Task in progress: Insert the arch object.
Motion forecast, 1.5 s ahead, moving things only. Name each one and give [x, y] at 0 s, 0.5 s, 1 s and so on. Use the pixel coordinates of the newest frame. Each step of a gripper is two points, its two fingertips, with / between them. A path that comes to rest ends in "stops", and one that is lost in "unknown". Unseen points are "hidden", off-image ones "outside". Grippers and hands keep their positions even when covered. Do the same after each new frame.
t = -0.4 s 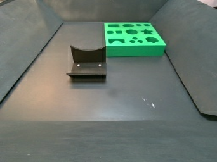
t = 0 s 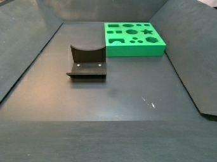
green arch peg: hidden [123, 5] [121, 17] [117, 28]
robot gripper: outside [114, 3]/[133, 3] [112, 16]/[131, 15] [108, 28]/[127, 27]

